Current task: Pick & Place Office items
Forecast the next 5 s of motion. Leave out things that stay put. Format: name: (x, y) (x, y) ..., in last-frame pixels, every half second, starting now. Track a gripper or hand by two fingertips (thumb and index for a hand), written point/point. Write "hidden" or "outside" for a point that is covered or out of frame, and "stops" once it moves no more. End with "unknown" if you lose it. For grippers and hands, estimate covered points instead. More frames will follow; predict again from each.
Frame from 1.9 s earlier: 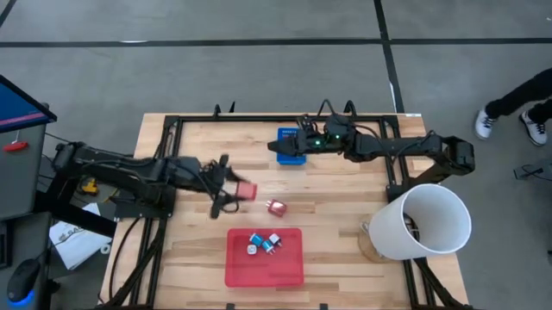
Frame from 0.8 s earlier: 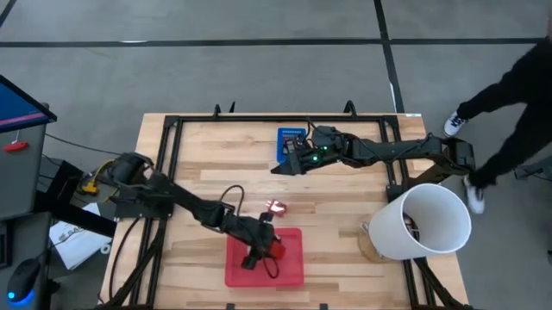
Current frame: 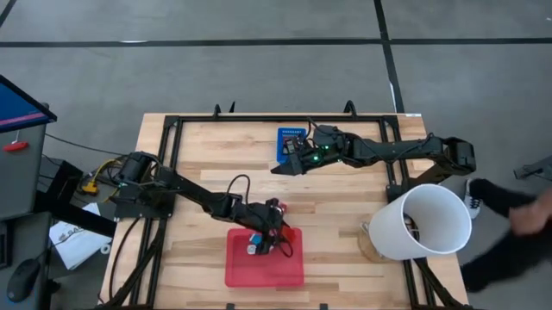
red plug adapter: (286, 235) (286, 236) (285, 250) stops
red plug adapter: (277, 208) (277, 208) (277, 208) (277, 208) (276, 208) (274, 207) (261, 207) (261, 219) (277, 234) (285, 241) (285, 242)
hand on the right: (510, 212)/(514, 229) outside outside outside outside outside outside outside (509, 106)/(497, 102) (524, 35)/(512, 35) outside
robot's left gripper: (290, 229)/(287, 241) (290, 230)/(287, 246) (287, 214)/(285, 232) (270, 199)/(263, 217) (280, 200)/(274, 216) (281, 201)/(276, 215) (268, 191)/(266, 201) (255, 226)/(252, 238) (284, 237)/(283, 249) (288, 237)/(290, 248) (287, 235)/(290, 253)
robot's right gripper: (272, 171)/(275, 171) (271, 171)/(275, 170) (272, 176)/(276, 175) (272, 175)/(275, 174) (286, 156)/(291, 154) (294, 151)/(299, 149) (294, 151)/(299, 149) (296, 151)/(301, 149) (298, 155)/(304, 152) (307, 156)/(312, 151) (307, 157)/(312, 151)

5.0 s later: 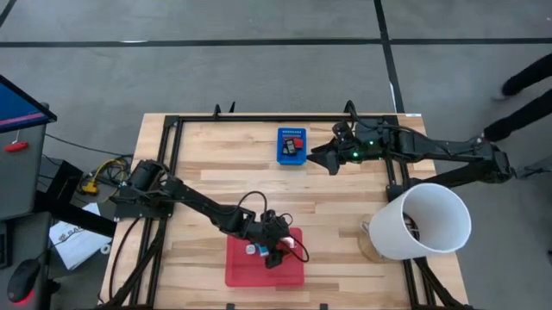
robot's left gripper: (287, 235)/(290, 253) (267, 210)/(269, 228) (249, 181)/(250, 191) (229, 182)/(229, 191) (216, 178)/(216, 186) (217, 183)/(216, 191) (219, 182)/(219, 189) stops
robot's right gripper: (307, 157)/(312, 151) (312, 160)/(315, 153) (336, 142)/(339, 135) (329, 146)/(333, 139) (338, 138)/(342, 132) (351, 136)/(355, 131) (354, 136)/(359, 129) (352, 151)/(354, 139) (378, 172)/(375, 160) (373, 174)/(371, 160) (356, 183)/(355, 171)

